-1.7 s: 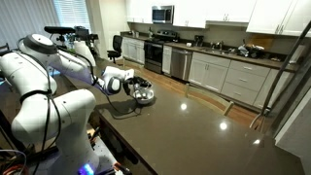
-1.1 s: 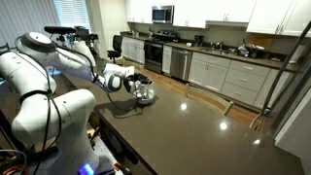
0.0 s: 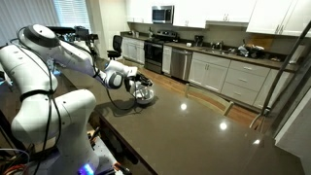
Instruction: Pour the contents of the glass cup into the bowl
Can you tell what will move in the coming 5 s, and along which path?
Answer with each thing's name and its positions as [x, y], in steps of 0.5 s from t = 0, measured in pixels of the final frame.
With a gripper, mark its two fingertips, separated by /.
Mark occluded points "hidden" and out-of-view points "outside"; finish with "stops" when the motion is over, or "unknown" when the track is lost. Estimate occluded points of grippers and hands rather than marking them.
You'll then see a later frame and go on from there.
small glass cup: [149, 84] [150, 84] [152, 85] [154, 87] [156, 89] [157, 91] [157, 93] [158, 95] [160, 96] [163, 98] [164, 99]
gripper: [152, 85]/[149, 81] [154, 85]/[152, 80] [154, 87]/[152, 82] [157, 90]/[156, 85] [158, 90]/[158, 85] [160, 95]/[160, 89] [159, 97]/[159, 91] [159, 98]/[160, 93] [160, 99]/[163, 94] [162, 101]/[165, 95] [162, 102]/[166, 96]

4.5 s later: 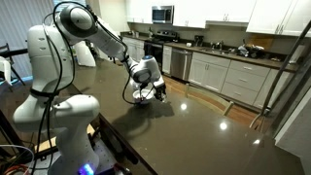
small glass cup: [163, 98] [164, 100] [164, 101] [164, 103] [164, 103] [165, 104] [165, 105] [165, 104] [164, 104] [164, 104] [167, 105]
gripper: [162, 101]/[165, 95] [163, 102]/[166, 97] [163, 103]/[166, 98] [162, 106]/[167, 101] [162, 106]/[166, 101] [162, 106]/[167, 101] [163, 107]/[167, 102] [163, 107]/[167, 102] [161, 106]/[166, 101] [162, 106]/[167, 101] [164, 106]/[170, 102]

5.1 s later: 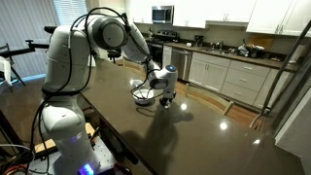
small glass cup: [167, 105] [169, 106] [170, 109] [170, 110] stops

